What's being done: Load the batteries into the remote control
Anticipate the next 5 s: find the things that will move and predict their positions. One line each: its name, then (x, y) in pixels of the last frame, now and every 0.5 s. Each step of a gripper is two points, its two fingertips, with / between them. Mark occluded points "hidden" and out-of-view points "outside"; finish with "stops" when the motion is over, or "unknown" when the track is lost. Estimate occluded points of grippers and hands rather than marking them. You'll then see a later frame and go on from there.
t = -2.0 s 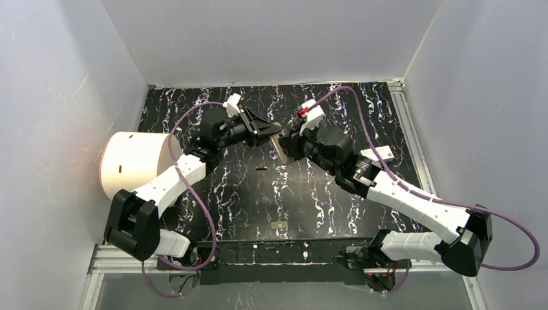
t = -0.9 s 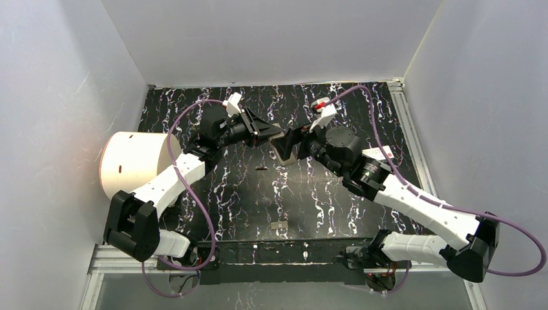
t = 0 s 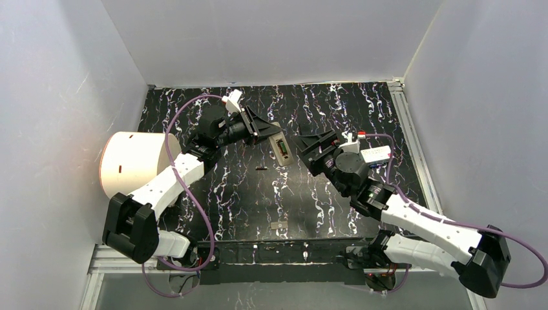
green and black battery: (283, 147) (283, 148) (284, 150) (284, 149) (284, 149) (284, 151) (284, 153) (283, 158) stops
robot's right gripper: (292, 137)/(299, 152) (282, 135)/(286, 150) (279, 133)/(284, 147) (279, 136)/(283, 145) (280, 137)/(283, 143) (278, 137)/(281, 143) (275, 139)/(283, 145) (277, 151)/(286, 148) (278, 159)/(287, 154) (277, 160)/(288, 153) (278, 149)/(290, 147)

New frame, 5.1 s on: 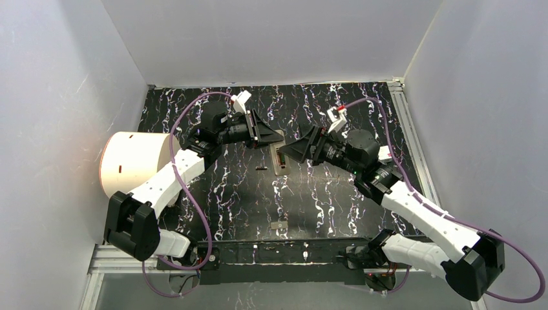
robot's right gripper: (280, 148)/(292, 149) (285, 139)/(286, 152) (282, 138)/(281, 151) (278, 139)/(276, 151) (277, 140)/(275, 151) (276, 142)/(274, 151) (275, 144)/(274, 150) (277, 144)/(278, 155) (277, 153)/(284, 152) (277, 159)/(285, 155) (279, 159)/(283, 156)

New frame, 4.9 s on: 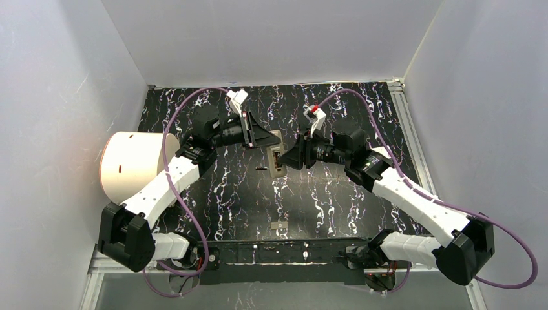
grey remote control: (277, 154) (259, 156) (241, 159) (236, 162) (238, 164) (237, 165) (241, 160) (263, 146) (272, 145) (276, 146) (277, 147)
green and black battery: (279, 159) (262, 161) (245, 162) (240, 166) (241, 169) (241, 170) (245, 165) (267, 150) (277, 148) (281, 150) (282, 151)
small dark battery: (261, 169) (261, 169) (261, 169) hidden hidden hidden hidden hidden hidden (280, 152) (279, 152)
robot's left gripper: (279, 140)/(280, 139) (272, 142)/(274, 142) (236, 144)/(240, 143) (236, 147)/(239, 147) (239, 150)/(242, 150) (238, 151)/(242, 151) (242, 146)/(245, 146) (263, 131)/(265, 131) (270, 132)/(272, 131) (277, 135)/(279, 133) (278, 135)/(279, 133)
robot's right gripper: (278, 159)/(283, 156) (276, 156)/(288, 150) (272, 162)/(286, 157) (259, 174)/(268, 166) (257, 169)/(261, 165) (259, 171)/(260, 168) (268, 168)/(268, 167) (286, 146)/(287, 145) (289, 141)/(290, 141) (283, 151)/(284, 150) (280, 155)/(282, 155)

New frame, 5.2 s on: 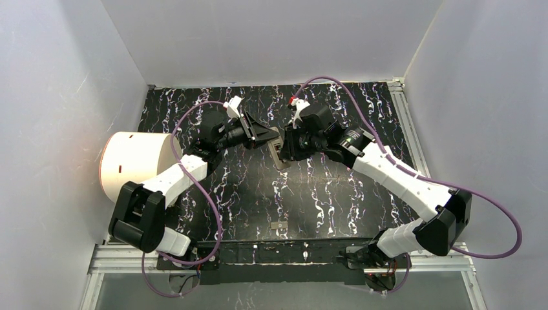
grey remote control: (277, 147) (278, 147) (279, 140) (277, 130) stops
green and black battery: (282, 152) (282, 152) hidden hidden (280, 124) (279, 126) stops
small dark battery: (279, 152) (279, 152) hidden hidden (277, 126) stops
robot's left gripper: (278, 136)/(279, 134) (278, 136)/(279, 134) (278, 128)/(279, 125) (275, 114)/(274, 111) stops
robot's right gripper: (279, 155)/(282, 155) (276, 154)/(283, 153) (273, 132)/(284, 131) (295, 126)/(305, 130) (283, 127)/(289, 137) (283, 125)/(285, 136) (281, 130)/(282, 137) (280, 132)/(280, 139) (280, 133)/(280, 140) (278, 136)/(278, 142) (272, 137)/(276, 147)

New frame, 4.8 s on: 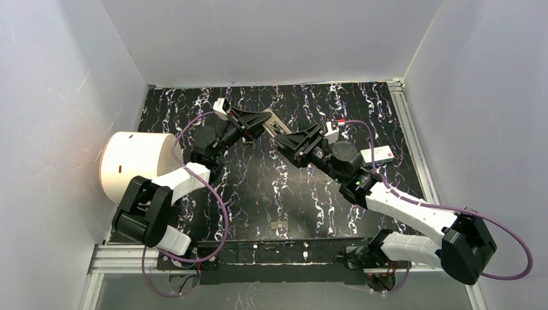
grey remote control: (277, 127) (277, 126) (276, 126) (276, 126) (274, 125) (274, 129) (274, 134) (274, 137) (273, 137) (273, 136) (268, 141)
green and black battery: (281, 128) (281, 128) (280, 128) (279, 128) (278, 127) (277, 132) (277, 138) (277, 141) (277, 141) (277, 140) (272, 145)
small dark battery: (278, 130) (278, 129) (277, 129) (277, 129) (275, 129) (275, 133) (275, 140) (274, 143) (274, 143) (274, 142) (269, 146)
robot's right gripper: (276, 136)/(278, 146) (272, 138)/(276, 147) (275, 132)/(277, 141) (278, 130)/(279, 136) (276, 131)/(277, 135) (277, 131)/(282, 141) (280, 137)/(286, 141) (279, 138)/(283, 140) (278, 135)/(282, 135) (273, 139)/(281, 139) (275, 143)/(278, 142)

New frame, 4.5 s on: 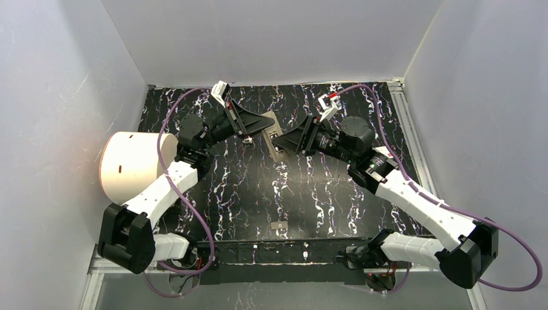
grey remote control: (273, 136) (267, 141) (261, 146) (249, 152) (232, 158) (215, 165) (211, 166) (211, 166) (217, 162) (237, 149) (251, 137)
green and black battery: (277, 140) (272, 145) (266, 149) (253, 155) (236, 161) (219, 166) (215, 168) (215, 168) (222, 163) (242, 150) (257, 138)
small dark battery: (274, 142) (269, 147) (263, 151) (251, 157) (234, 162) (217, 168) (213, 170) (213, 170) (220, 165) (241, 152) (255, 140)
robot's left gripper: (275, 120)/(274, 119) (275, 122)/(275, 120) (269, 125)/(270, 124) (241, 143)/(243, 141) (213, 151)/(216, 149) (201, 152)/(205, 150) (202, 153)/(205, 151) (202, 153)/(205, 151) (202, 154)/(205, 152) (222, 143)/(224, 141) (242, 124)/(242, 121)
robot's right gripper: (273, 139)/(280, 140) (275, 143)/(278, 143) (274, 141)/(283, 140) (285, 163)/(300, 159) (273, 211)/(286, 207) (267, 226)/(276, 224) (266, 225)/(271, 223) (267, 225)/(272, 224) (271, 222)/(271, 222) (276, 158)/(276, 158) (269, 113)/(269, 113)

